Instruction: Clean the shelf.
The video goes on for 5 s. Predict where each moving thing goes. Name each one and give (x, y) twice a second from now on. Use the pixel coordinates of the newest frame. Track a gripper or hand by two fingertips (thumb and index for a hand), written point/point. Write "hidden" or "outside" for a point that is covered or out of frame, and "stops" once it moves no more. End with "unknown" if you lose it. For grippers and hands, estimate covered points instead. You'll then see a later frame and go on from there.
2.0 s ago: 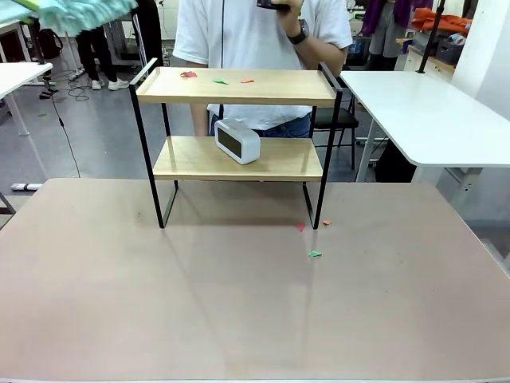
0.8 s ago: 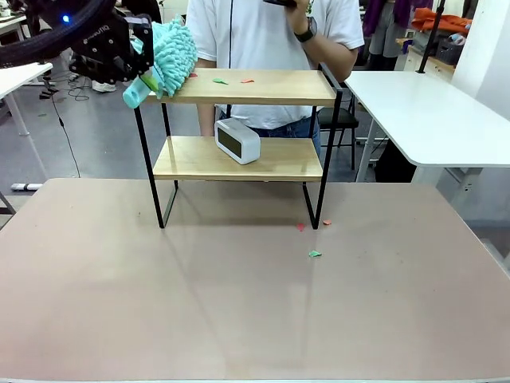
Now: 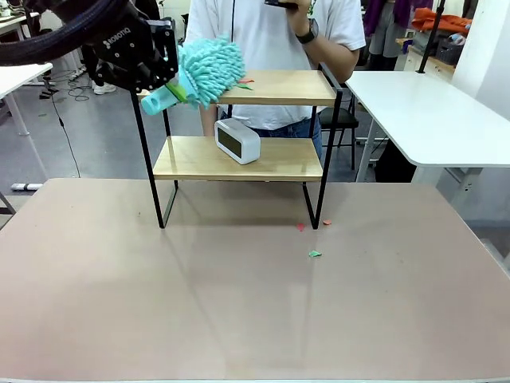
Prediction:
teal microfiber duster: (199, 74) (227, 94) (214, 113) (145, 68) (34, 44) (11, 103) (17, 151) (20, 171) (21, 146) (44, 48) (143, 57)
red paper scrap: (237, 81) (281, 131) (316, 245) stops
green paper scrap: (244, 86) (288, 186) (343, 278) stops
orange paper scrap: (248, 81) (307, 101) (295, 320) stops
black mesh pen holder: (281, 1) (281, 1) (282, 1) (284, 1) (288, 15) (290, 40) (291, 53) (292, 58) stops
hand on the right: (284, 0)/(282, 0) (284, 0)/(282, 0) (284, 0)/(282, 0) (280, 0)/(287, 0) (273, 9)/(301, 5) (281, 25)/(317, 18) (307, 30)/(333, 31) (320, 103)/(328, 113) (323, 161)/(324, 173) (325, 172)/(327, 185) (330, 177)/(331, 190)
robot's left gripper: (187, 100)/(181, 103) (186, 119)/(182, 121) (128, 126)/(128, 129) (99, 94)/(100, 98) outside outside outside outside outside outside outside
robot's right gripper: outside outside outside outside outside outside outside outside outside outside (503, 162)/outside

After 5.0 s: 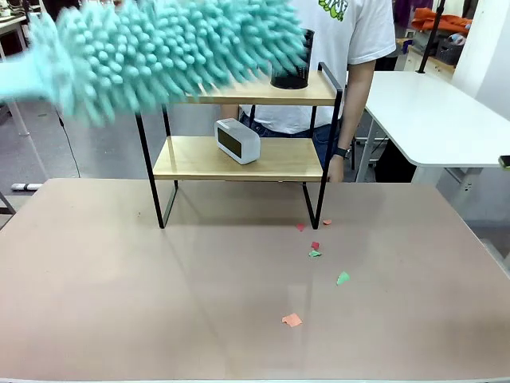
teal microfiber duster: (143, 57) (159, 99) (219, 257) (184, 244) (182, 249) (190, 250) (199, 248) (206, 248) (208, 250) (209, 252) (212, 256)
hand on the right: (330, 177)/(331, 190) (328, 181)/(329, 193) (323, 172)/(324, 185) (321, 170)/(323, 182) (320, 168)/(322, 181) outside outside outside outside outside outside
robot's left gripper: outside outside outside (5, 205)/(14, 209) (58, 210)/(62, 213) (74, 232)/(79, 235) (83, 221)/(87, 224) (94, 215)/(98, 218) (93, 216)/(97, 220) (93, 219)/(97, 222) (87, 210)/(107, 229)
robot's right gripper: (503, 162)/outside (500, 162)/outside (395, 170)/(406, 122) (363, 199)/(372, 152) (351, 226)/(357, 184) (302, 262)/(296, 228) (267, 285)/(252, 262) (263, 286)/(251, 267) (257, 288)/(249, 277) (252, 289)/(250, 286) (254, 293)/(252, 290)

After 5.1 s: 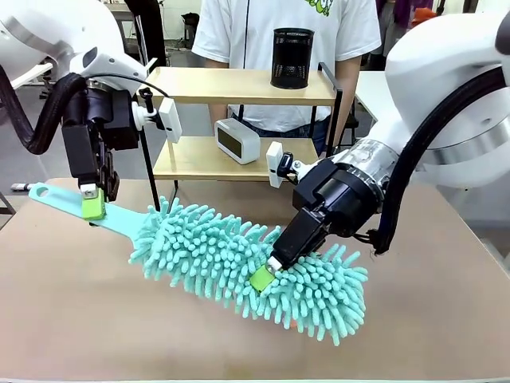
teal microfiber duster: (213, 257) (225, 252) (386, 124) (477, 95) (468, 156) (433, 188) (432, 187) (428, 184) (414, 159) (368, 50) (313, 31)
hand on the right: outside outside (324, 173)/(325, 186) (325, 172)/(326, 184) (338, 165)/(339, 175) (367, 147)/(372, 164) (369, 139)/(368, 156) (369, 134)/(369, 152) (358, 129)/(357, 144) (331, 109)/(325, 118) outside
robot's left gripper: (86, 208)/(108, 229) (69, 187)/(101, 214) outside/(8, 155) (67, 134)/(73, 161) (80, 138)/(82, 166) stops
robot's right gripper: (254, 293)/(252, 290) (260, 287)/(259, 283) (444, 191)/(455, 180) (506, 124)/outside (462, 168)/(466, 160) (421, 195)/(423, 187) (418, 196)/(420, 188) (419, 210)/(430, 169) (429, 184)/(442, 143) (475, 159)/(504, 89) (445, 177)/(464, 107)

